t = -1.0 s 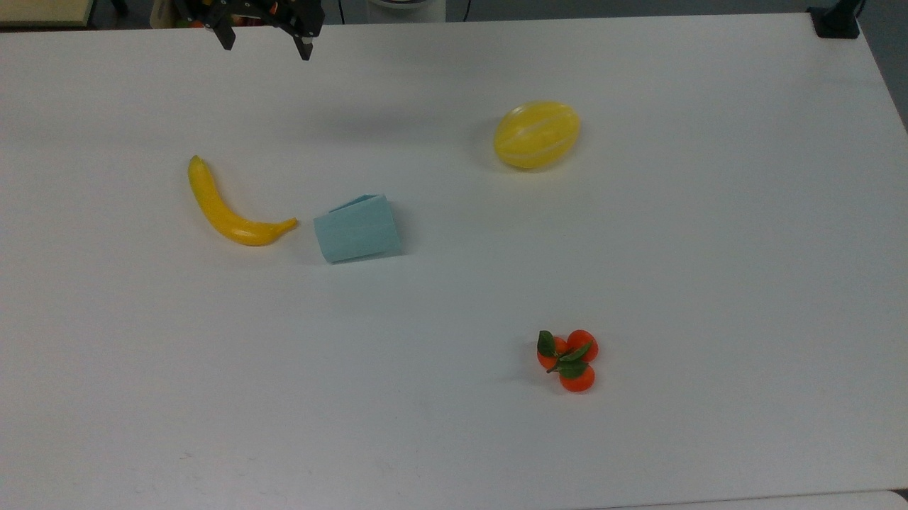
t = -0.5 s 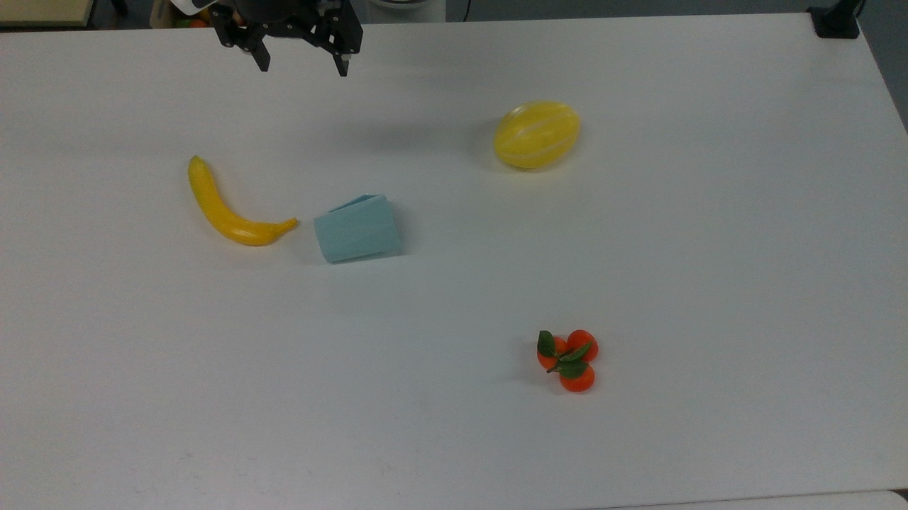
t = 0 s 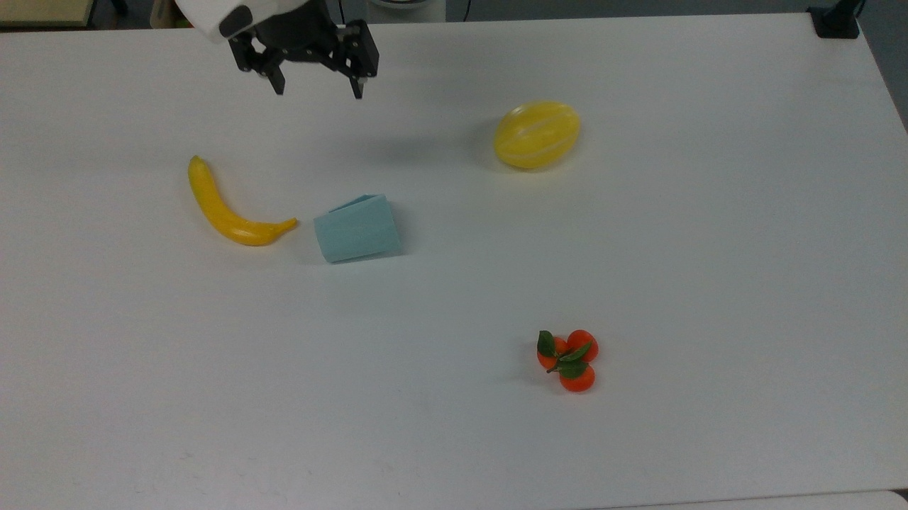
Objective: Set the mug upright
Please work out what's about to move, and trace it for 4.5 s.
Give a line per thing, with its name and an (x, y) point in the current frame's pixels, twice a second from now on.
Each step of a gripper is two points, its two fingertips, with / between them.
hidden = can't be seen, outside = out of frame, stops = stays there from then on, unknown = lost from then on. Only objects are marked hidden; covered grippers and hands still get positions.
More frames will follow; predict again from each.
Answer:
light blue hexagonal mug: (357, 229) (357, 229) (357, 229) (354, 231) (361, 233) (389, 234) (385, 233) (361, 234) stops
gripper: (285, 94)/(357, 98) (337, 167)/(401, 177) (332, 208)/(389, 220) (333, 215)/(366, 221) (343, 218)/(351, 220) (366, 217)/(373, 219) (340, 208)/(365, 214) (314, 203)/(340, 210) (281, 164)/(348, 179) (216, 60)/(288, 73)

